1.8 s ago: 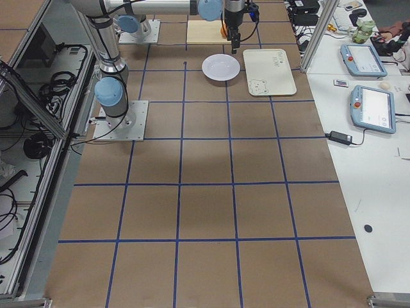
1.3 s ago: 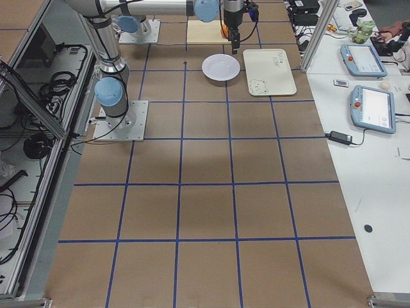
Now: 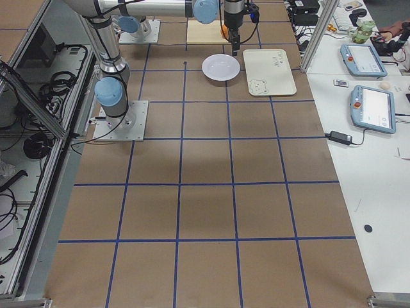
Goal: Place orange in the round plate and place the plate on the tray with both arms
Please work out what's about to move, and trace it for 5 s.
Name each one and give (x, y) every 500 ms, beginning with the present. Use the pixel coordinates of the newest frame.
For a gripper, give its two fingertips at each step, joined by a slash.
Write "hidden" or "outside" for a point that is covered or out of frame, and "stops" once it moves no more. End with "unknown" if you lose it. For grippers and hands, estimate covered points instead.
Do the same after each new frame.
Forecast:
orange: (226, 31) (226, 31) (226, 31) (226, 31) (226, 31) (226, 31) (226, 31) (226, 31) (225, 35) (223, 44) (221, 53)
robot's left gripper: outside outside outside outside outside (227, 5)/(226, 14) (226, 15)/(224, 25) (224, 22)/(221, 31) (223, 24)/(221, 31) (224, 27)/(222, 34) (216, 43)/(218, 50)

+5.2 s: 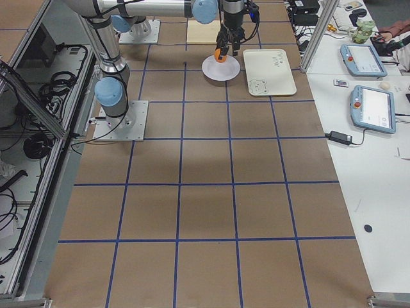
orange: (220, 56) (218, 64) (217, 67) (217, 67) hidden hidden hidden hidden hidden hidden hidden
white round plate: (221, 67) (221, 67) (221, 67) (221, 67) (221, 67) (221, 67) (221, 67) (221, 67) (221, 67) (226, 65) (242, 62)
robot's left gripper: (214, 50)/(217, 58) (210, 59)/(213, 66) (215, 46)/(219, 57) (217, 20)/(220, 29) (213, 3)/(213, 11) outside/(209, 7) outside stops
robot's right gripper: (232, 43)/(235, 55) (232, 43)/(235, 55) (232, 43)/(234, 57) (230, 60)/(230, 75) (224, 69)/(221, 83) (221, 71)/(217, 85) (220, 73)/(217, 86) (219, 76)/(217, 83) (218, 76)/(217, 79) (224, 73)/(223, 74) (241, 66)/(240, 67)

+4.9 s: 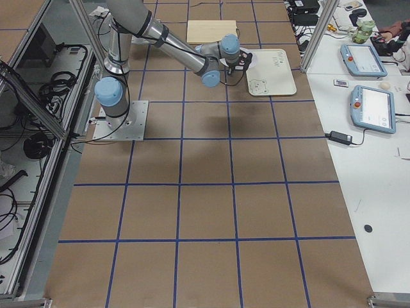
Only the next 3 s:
white round plate: (238, 61) (259, 64) (273, 67) (272, 68) stops
robot's right gripper: (236, 67)/(236, 68) (261, 70)/(261, 71) (268, 77)/(267, 78) (268, 77)/(265, 86) (272, 74)/(270, 89) (250, 48)/(250, 61) (229, 34)/(230, 47)

